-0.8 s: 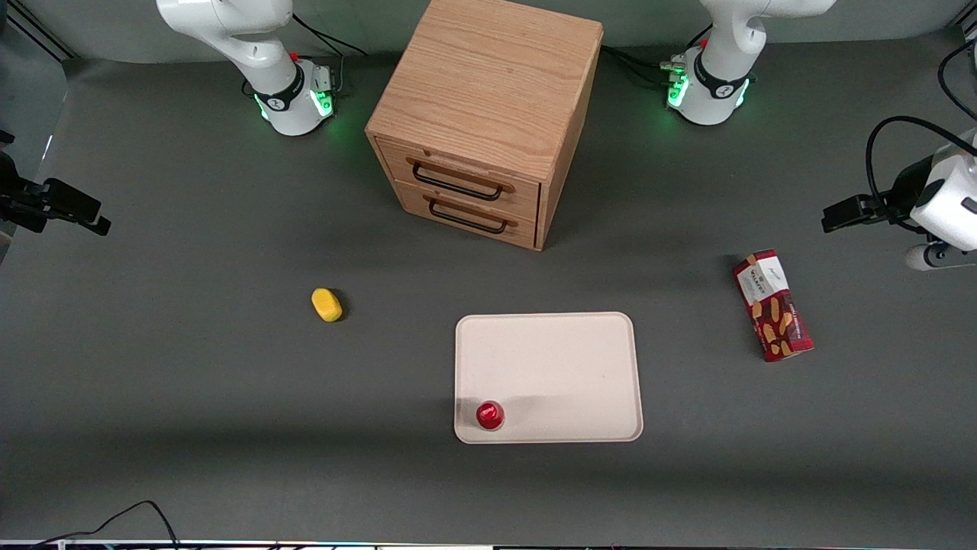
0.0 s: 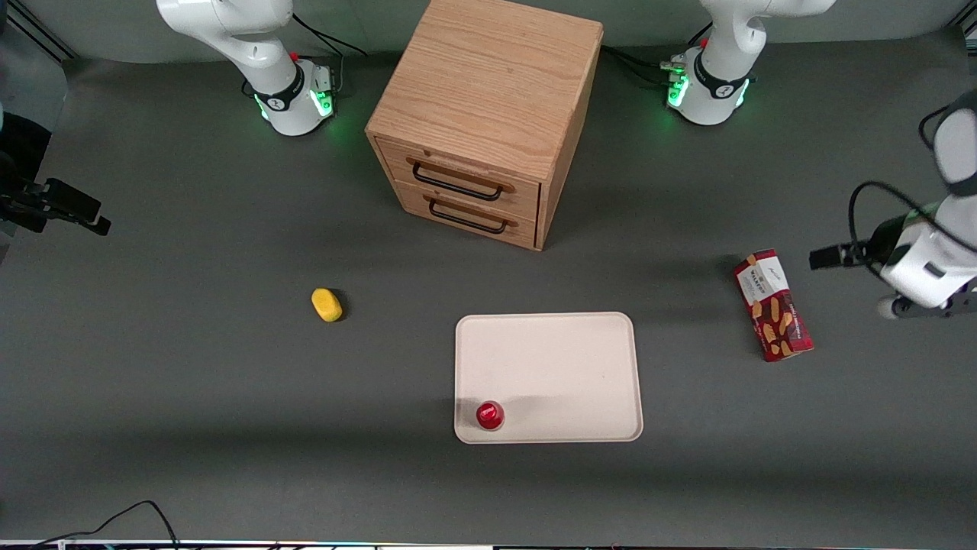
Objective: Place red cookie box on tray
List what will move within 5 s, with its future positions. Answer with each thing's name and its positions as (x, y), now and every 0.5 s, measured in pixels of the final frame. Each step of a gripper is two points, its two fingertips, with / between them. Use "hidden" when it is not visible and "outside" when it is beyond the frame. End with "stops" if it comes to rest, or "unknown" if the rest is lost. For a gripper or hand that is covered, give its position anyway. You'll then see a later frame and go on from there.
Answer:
red cookie box: (772, 306) (772, 305) (772, 301) (771, 297) (823, 248) (822, 227) (705, 275) (639, 318) (623, 345) (606, 372) (605, 374)
gripper: (814, 262)/(870, 256) (775, 306)/(818, 298) (764, 316)/(791, 311) (771, 309)/(775, 308) (808, 265)/(813, 264) (849, 231)/(855, 231) (691, 292)/(696, 290) (625, 354)/(629, 352) (613, 376)/(617, 375) (607, 383)/(611, 382) (606, 380)/(638, 368)

